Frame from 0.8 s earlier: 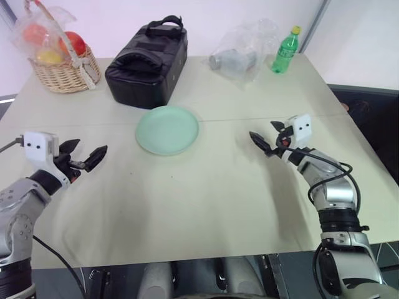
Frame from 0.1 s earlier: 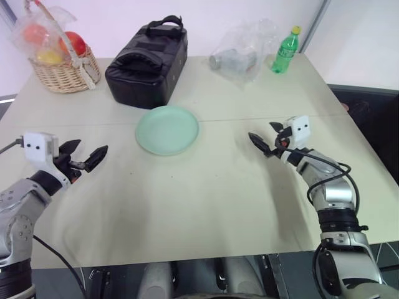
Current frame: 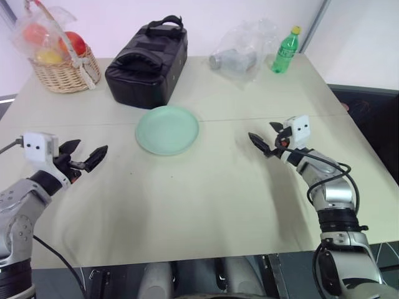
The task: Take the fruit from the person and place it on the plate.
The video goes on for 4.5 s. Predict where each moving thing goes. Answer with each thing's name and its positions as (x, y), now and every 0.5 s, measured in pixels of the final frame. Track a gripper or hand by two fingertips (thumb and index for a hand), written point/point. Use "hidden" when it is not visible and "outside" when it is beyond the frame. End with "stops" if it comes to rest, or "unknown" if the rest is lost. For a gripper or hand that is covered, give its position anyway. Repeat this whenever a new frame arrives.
red-yellow apple: hidden hidden (295, 41) (241, 58) (224, 64) (227, 63) (234, 67) (232, 74) (197, 98) (163, 121)
left gripper: (81, 140)/(108, 145) (80, 140)/(107, 145) (80, 139)/(107, 145) (81, 118)/(104, 133) (85, 111)/(107, 128) (91, 114)/(112, 130) (90, 116)/(113, 131) (89, 120)/(112, 134) (89, 129)/(113, 142) (90, 138)/(114, 151)
right gripper: (248, 132)/(269, 122) (248, 132)/(269, 122) (249, 132)/(269, 122) (248, 132)/(268, 123) (242, 101)/(260, 98) (233, 75)/(251, 77) (225, 67)/(246, 72) (216, 68)/(239, 72) (196, 89)/(217, 85) (175, 109)/(195, 98)
human hand: outside outside (304, 22)/(262, 39) (248, 42)/(214, 55) (232, 49)/(198, 62) (239, 50)/(199, 64) (247, 52)/(201, 68) (262, 57)/(215, 73) (307, 78)/(278, 88) (352, 100)/(341, 102)

